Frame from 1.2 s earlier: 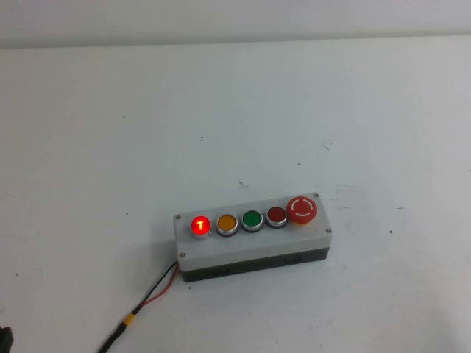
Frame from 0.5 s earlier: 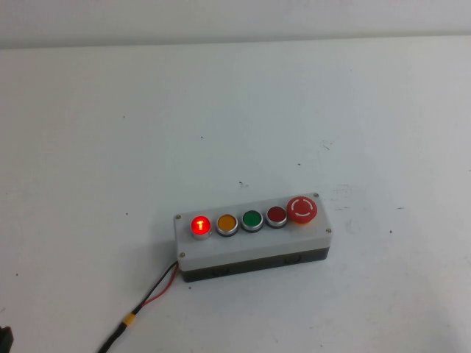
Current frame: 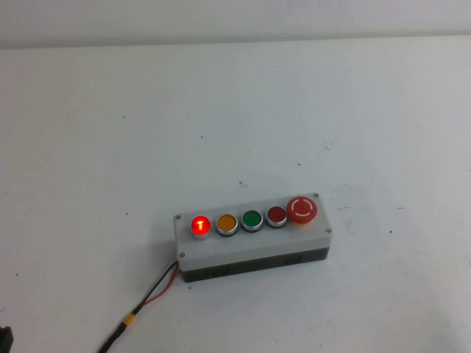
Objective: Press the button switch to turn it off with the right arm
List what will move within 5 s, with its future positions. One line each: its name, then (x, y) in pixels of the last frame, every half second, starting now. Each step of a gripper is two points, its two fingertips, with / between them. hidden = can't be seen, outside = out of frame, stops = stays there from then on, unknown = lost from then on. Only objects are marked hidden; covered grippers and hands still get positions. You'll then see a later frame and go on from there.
robot's right gripper: outside outside outside (409, 256)/(409, 256) (222, 227)/(222, 227) (191, 209)/(191, 209) (192, 215)/(192, 215) (206, 215)/(206, 215) (199, 213)/(199, 213) (193, 219)/(193, 219) (189, 216)/(189, 216)

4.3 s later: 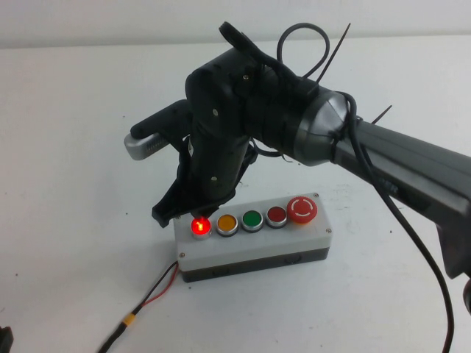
robot's right gripper: (199, 214)/(199, 214) (189, 222)/(189, 222) (196, 173)/(196, 173) (345, 159)/(345, 159) outside outside outside outside outside stops

